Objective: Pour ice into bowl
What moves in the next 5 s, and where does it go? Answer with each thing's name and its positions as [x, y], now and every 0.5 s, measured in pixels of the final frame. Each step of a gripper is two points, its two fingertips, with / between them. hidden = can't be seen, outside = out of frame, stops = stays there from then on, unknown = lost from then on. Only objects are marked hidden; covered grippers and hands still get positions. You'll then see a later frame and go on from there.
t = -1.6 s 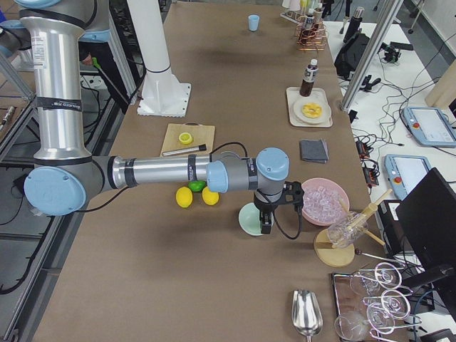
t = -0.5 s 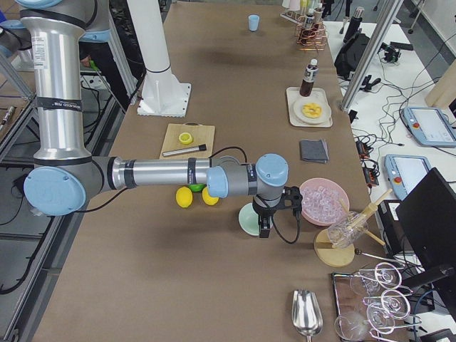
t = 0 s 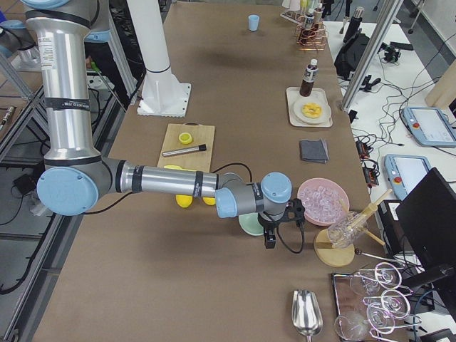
mint green bowl: [255, 219] [255, 219] [255, 219] [255, 219] [258, 217] [260, 216] [266, 200] [272, 182] [280, 149] [286, 118] [281, 98]
robot's left gripper: outside outside outside outside/[266, 0] [250, 2]/[262, 5] [248, 9]/[259, 12] [250, 16]/[261, 19] [248, 19]/[259, 23] [249, 21]/[260, 25] stops
robot's right gripper: [265, 220]/[267, 243] [267, 218]/[269, 241] [267, 217]/[270, 239] [266, 221]/[270, 242] [266, 225]/[269, 240] [266, 231]/[266, 233] [268, 222]/[269, 223] [275, 196]/[276, 197] [286, 160]/[286, 161] [289, 127]/[289, 128] [286, 104]/[286, 104]

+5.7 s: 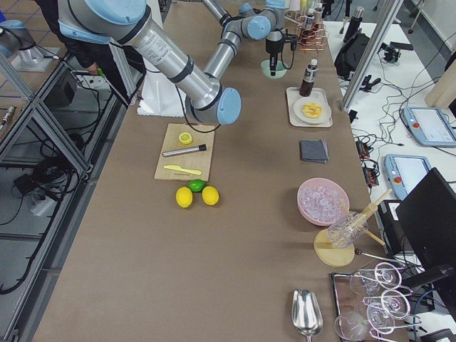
mint green bowl: [274, 68] [262, 63] [253, 62] [248, 69] [247, 73] stops
light blue cup: hidden hidden hidden hidden hidden hidden hidden hidden [261, 38] [261, 49] [260, 60]
robot's left gripper: [244, 21]/[255, 25] [244, 22]/[255, 26] [244, 21]/[254, 24] [245, 21]/[253, 24] [248, 23]/[256, 26] [255, 28]/[264, 30] [259, 27]/[268, 29] [258, 32]/[268, 35] [256, 40]/[266, 42] [258, 49]/[269, 50] [257, 64]/[268, 64]
robot's right gripper: [273, 75]/[273, 76] [264, 66]/[264, 67] [252, 68]/[252, 68] [248, 77]/[248, 78] [248, 78]/[248, 79] [256, 66]/[256, 76] [275, 63]/[278, 75] [292, 96]/[299, 112] [292, 142]/[300, 161] [286, 178]/[293, 199] [281, 196]/[284, 218]

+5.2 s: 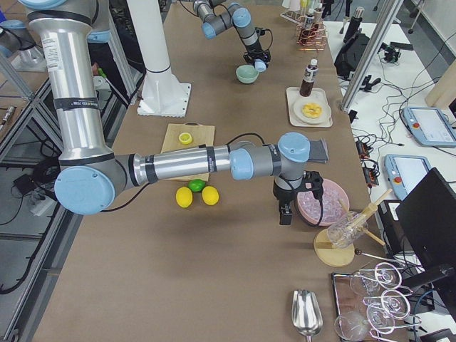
light blue cup: [259, 65] [257, 68] [258, 67] [258, 66] [258, 66] [257, 66] [259, 64] [261, 61] [265, 51] [269, 40] [274, 28]
robot's left gripper: [256, 68]/[266, 67] [253, 73]/[264, 71] [253, 72]/[264, 70] [253, 72]/[264, 69] [251, 76]/[262, 72] [254, 74]/[264, 68] [257, 70]/[267, 64] [258, 70]/[268, 62] [261, 68]/[270, 60] [268, 56]/[278, 50] [270, 34]/[280, 30]

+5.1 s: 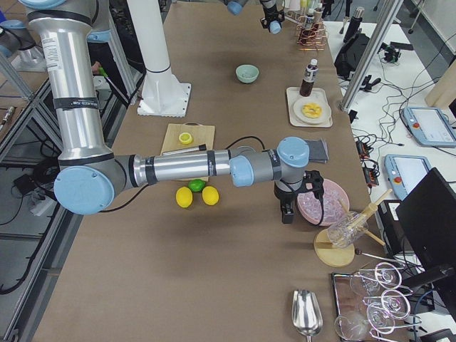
light blue cup: [274, 26] [265, 15] hidden hidden hidden hidden hidden hidden hidden hidden hidden
robot's left gripper: [269, 31]/[279, 27] [258, 17]/[268, 16] [253, 15]/[262, 16] [247, 18]/[255, 21] [243, 18]/[251, 21] [242, 18]/[249, 22] [241, 18]/[249, 23] [241, 19]/[251, 24] [241, 19]/[251, 24] [235, 21]/[246, 27] [235, 18]/[245, 25]
robot's right gripper: [281, 198]/[285, 220] [280, 197]/[284, 220] [279, 197]/[282, 219] [287, 163]/[289, 183] [284, 119]/[283, 133] [270, 89]/[269, 101] [262, 77]/[261, 87] [255, 72]/[254, 82] [249, 71]/[249, 80] [248, 75]/[249, 83] [247, 79]/[247, 80]

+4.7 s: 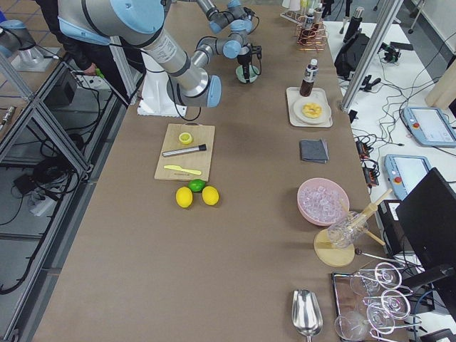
mint green bowl: [247, 73] [250, 71] [253, 68] [263, 75] [272, 98] [275, 128] [273, 159] [270, 191] [265, 213] [259, 225] [256, 228]
robot's left gripper: [234, 21]/[245, 27] [238, 15]/[248, 22] outside/[261, 5] outside outside outside outside outside outside outside/[254, 1] outside/[257, 1]
robot's right gripper: [248, 76]/[248, 83] [247, 79]/[247, 79] [253, 75]/[253, 76] [266, 81]/[266, 82] [276, 106]/[277, 106] [282, 143]/[283, 144] [280, 186]/[280, 187] [276, 212]/[277, 213] [272, 229]/[272, 230] [264, 240]/[265, 241] [262, 242]/[263, 244]

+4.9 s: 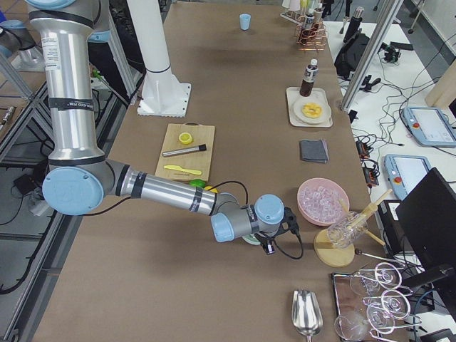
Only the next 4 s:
robot's right gripper: [263, 242]/[263, 243] [260, 242]/[264, 251] [263, 231]/[272, 253] [272, 211]/[278, 235] [275, 183]/[277, 206] [275, 178]/[276, 202] [278, 197]/[279, 221] [278, 202]/[279, 226] [279, 204]/[280, 228]

